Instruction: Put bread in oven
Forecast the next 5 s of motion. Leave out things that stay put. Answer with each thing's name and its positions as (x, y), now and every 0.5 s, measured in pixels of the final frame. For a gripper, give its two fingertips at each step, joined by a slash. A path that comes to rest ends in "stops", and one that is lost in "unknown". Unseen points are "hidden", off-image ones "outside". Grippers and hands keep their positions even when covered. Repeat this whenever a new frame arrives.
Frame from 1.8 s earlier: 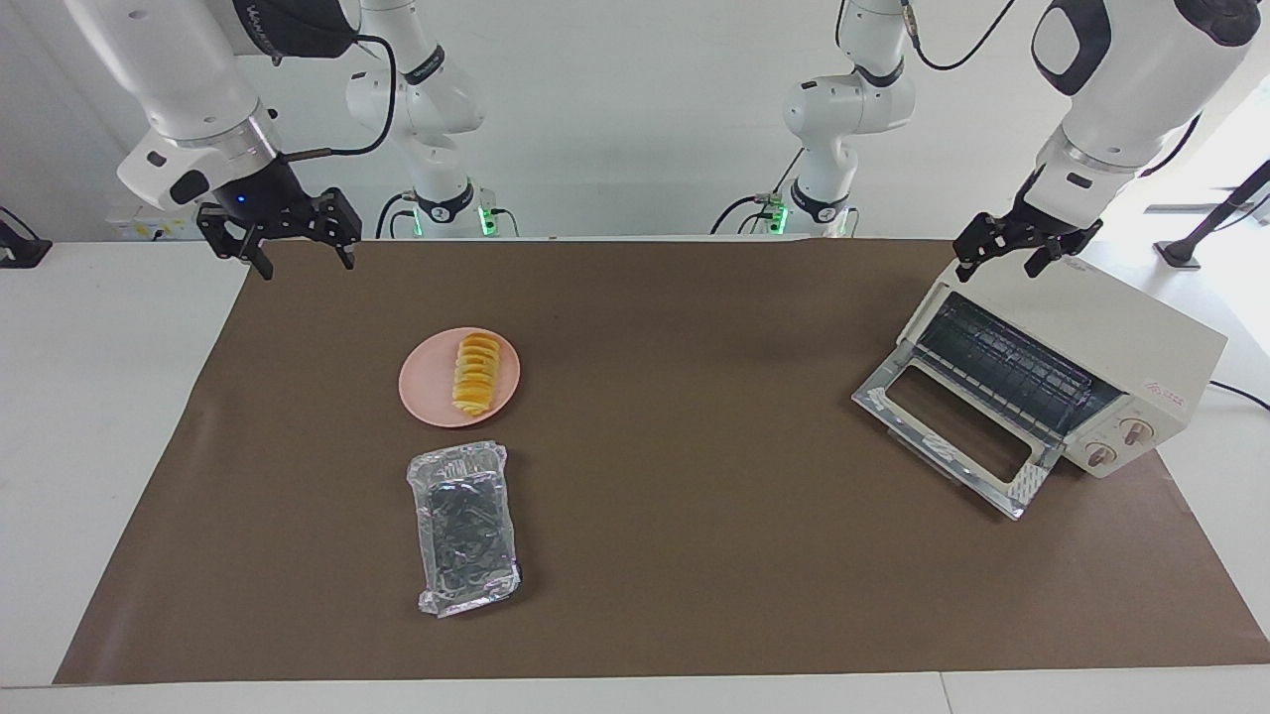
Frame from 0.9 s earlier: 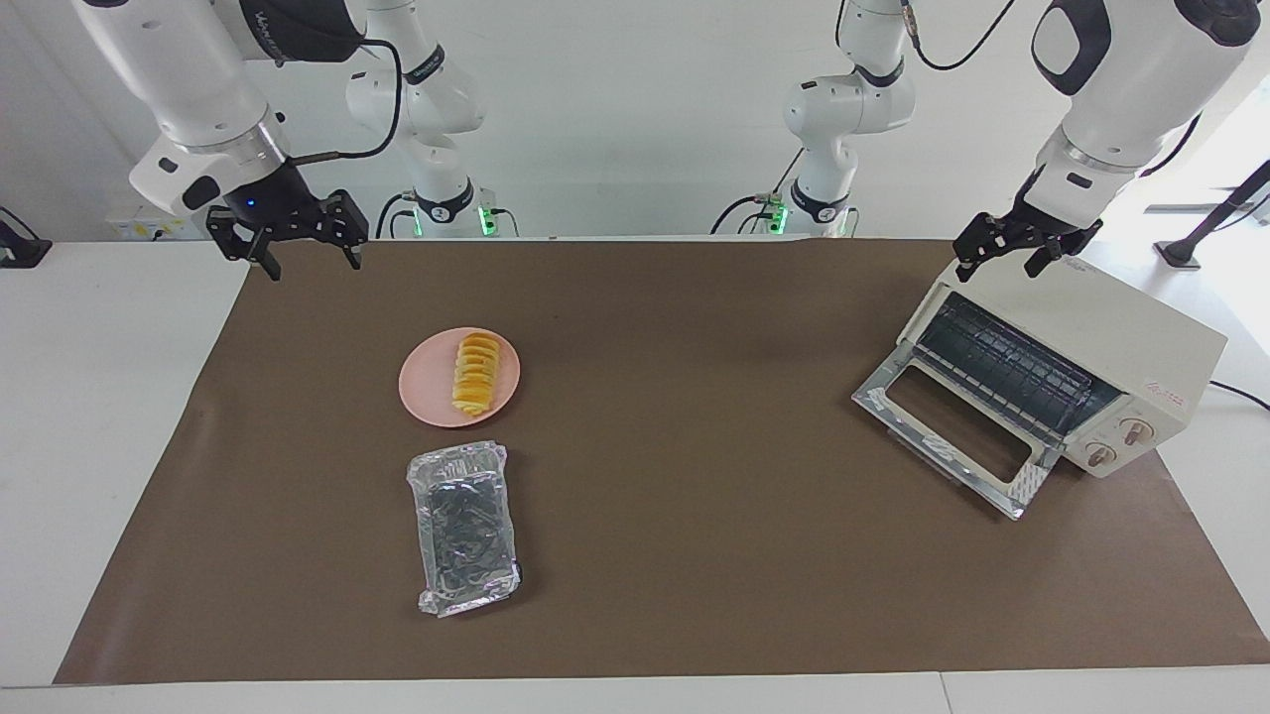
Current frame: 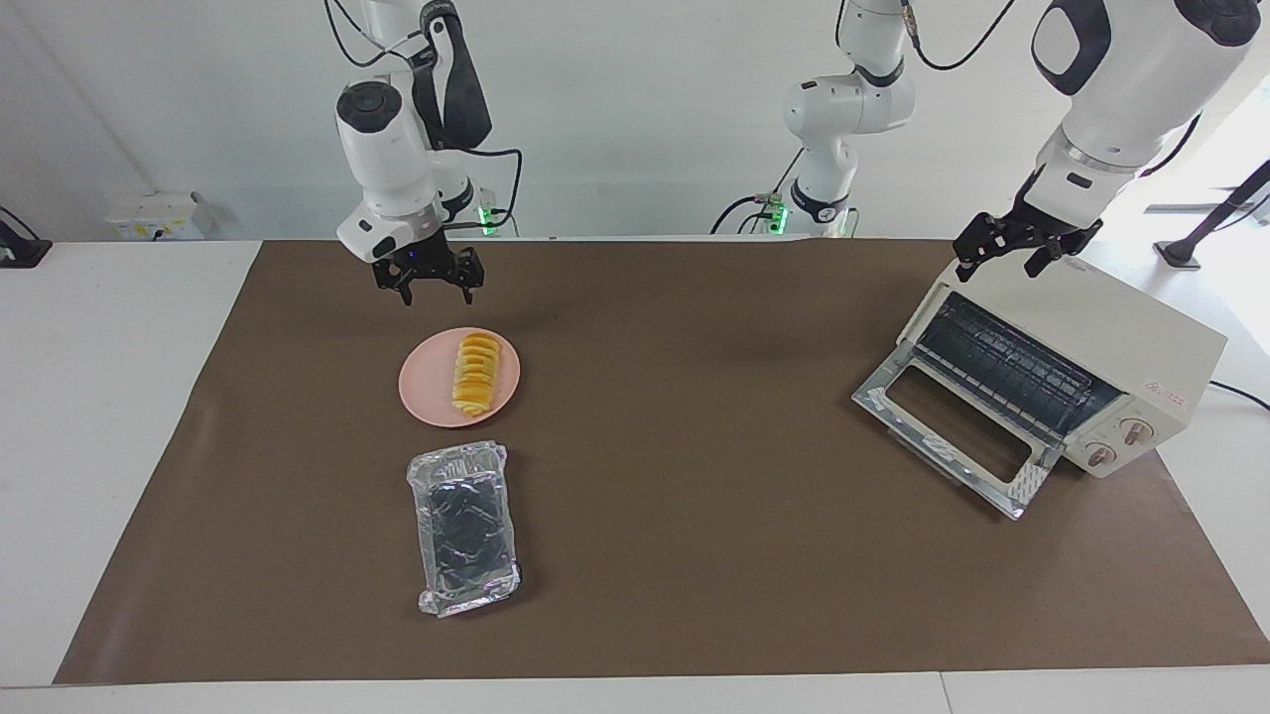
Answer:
yellow ridged bread: (474, 373) (474, 373) (474, 373) (471, 377) (469, 382) (456, 405) (453, 473) (465, 528) (470, 541) (468, 537) (466, 530)
robot's right gripper: (415, 310)/(470, 309) (434, 342)/(485, 342) (445, 360)/(495, 358) (460, 368)/(484, 367) (469, 375)/(476, 375) (457, 384)/(464, 384) (438, 453)/(446, 452) (460, 513)/(467, 511) (461, 516)/(476, 512) (428, 511)/(478, 499) (390, 529)/(439, 516)

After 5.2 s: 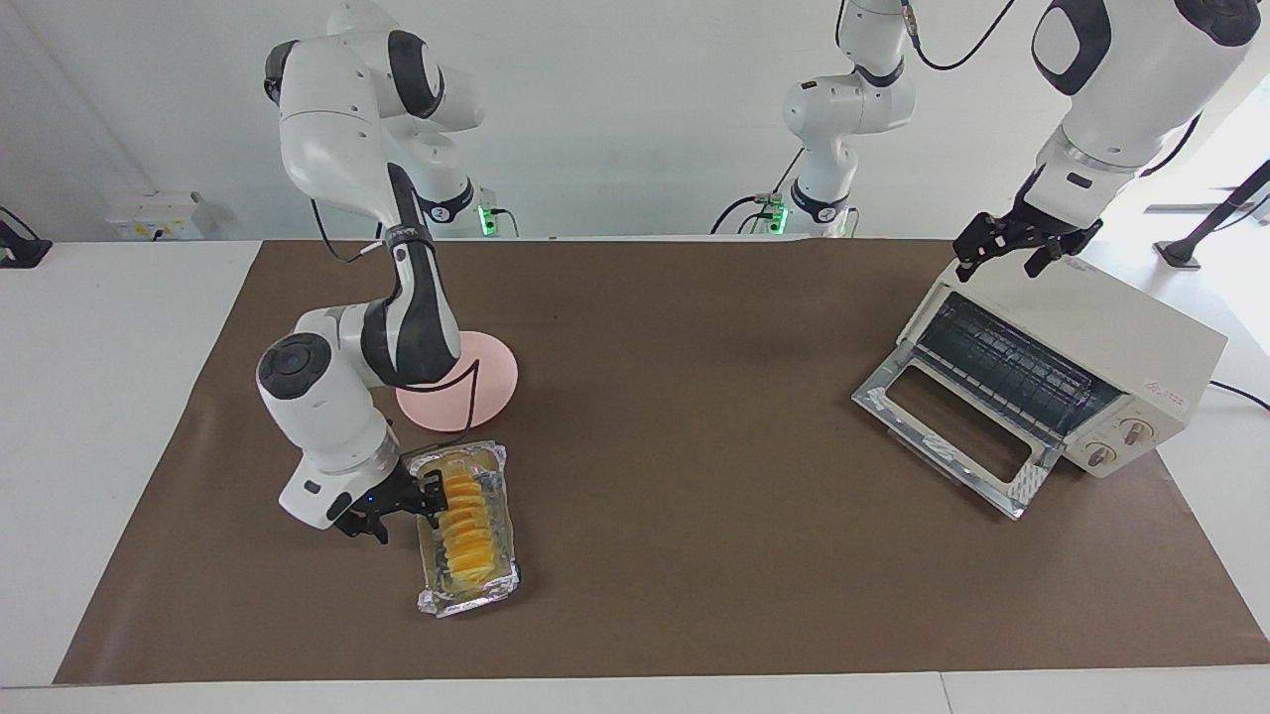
yellow ridged bread: (466, 528) (463, 529) (461, 529) (520, 477) (667, 421) (725, 404) stops
foil tray: (464, 528) (461, 528) (459, 527) (524, 479) (672, 416) (730, 396) stops
robot's right gripper: (385, 537)/(432, 524) (406, 541)/(427, 535) (417, 530)/(419, 530) (503, 471)/(504, 471) (678, 398)/(679, 398) (691, 409)/(692, 409) (680, 405)/(692, 403) (611, 385)/(668, 386) (460, 403)/(526, 395) (370, 360)/(440, 347) (300, 275)/(372, 268)

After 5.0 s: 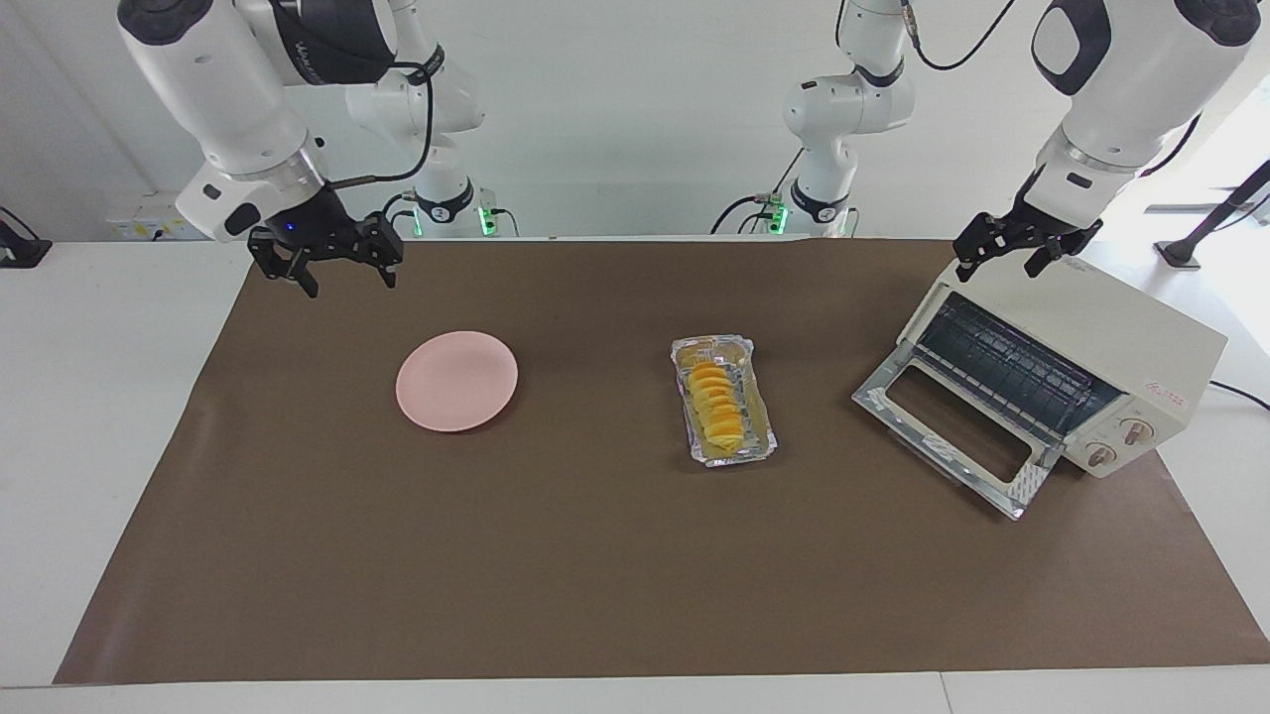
yellow ridged bread: (716, 405) (716, 405) (716, 405) (716, 405) (716, 405) (716, 405) (716, 405) (718, 406) (723, 410) (779, 421) (848, 428)
foil tray: (722, 401) (722, 401) (722, 401) (722, 401) (722, 401) (722, 401) (722, 401) (722, 401) (727, 404) (783, 411) (855, 417)
robot's left gripper: (966, 277)/(1030, 271) (965, 277)/(1029, 272) (909, 279)/(976, 278) (782, 308)/(847, 308) (659, 387)/(717, 385) (653, 395)/(704, 391) (662, 400)/(705, 396) (667, 407)/(699, 404) (687, 410)/(688, 410) (730, 418)/(730, 418) (850, 437)/(851, 436)

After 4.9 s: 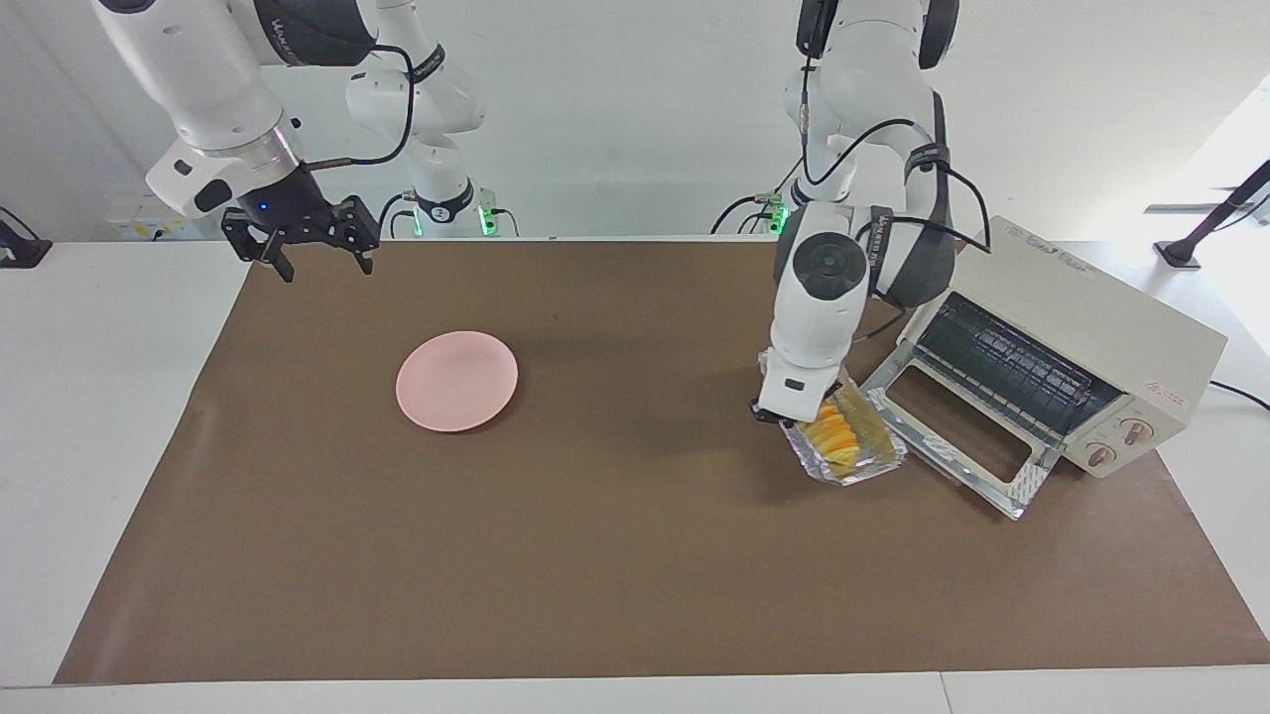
yellow ridged bread: (825, 428) (960, 424) (980, 418) (983, 416) (987, 414) (989, 410) (994, 408) (995, 403) (994, 397) (994, 386) (996, 375)
foil tray: (831, 416) (973, 420) (988, 415) (991, 412) (994, 408) (997, 406) (1002, 404) (1001, 399) (998, 390) (1000, 380) (1004, 369)
robot's left gripper: (830, 434)/(830, 433) (943, 442)/(944, 441) (976, 439)/(977, 438) (979, 438)/(979, 437) (979, 432)/(980, 432) (981, 426)/(981, 425) (982, 424)/(983, 423) (976, 418)/(977, 418) (976, 410)/(977, 410) (979, 401)/(980, 400) (987, 389)/(988, 389)

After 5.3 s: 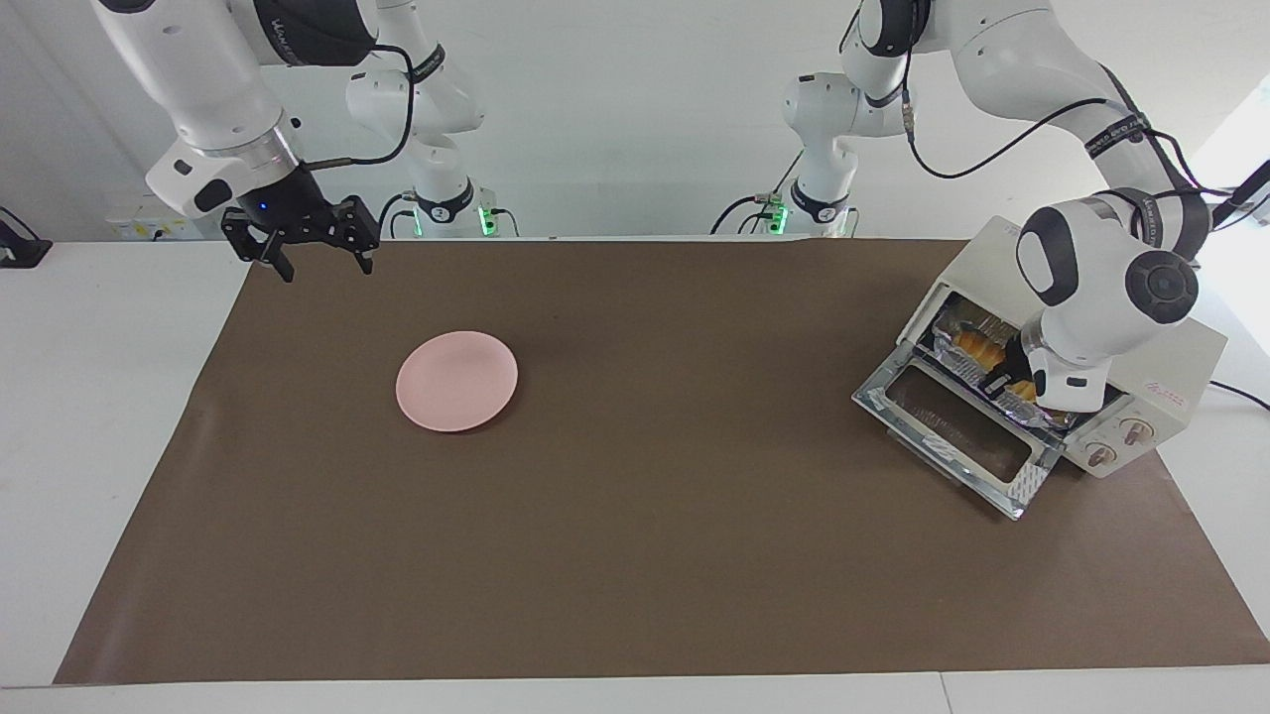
robot's left gripper: (990, 384)/(990, 384) (984, 387)/(1001, 374) (979, 395)/(1022, 363) (1001, 380)/(1047, 347) (1039, 314)/(1093, 290) (1037, 267)/(1095, 250) (1039, 267)/(1096, 250) (1038, 267)/(1095, 250) (1015, 270)/(1074, 256) (992, 274)/(1054, 265) (948, 275)/(1013, 273)

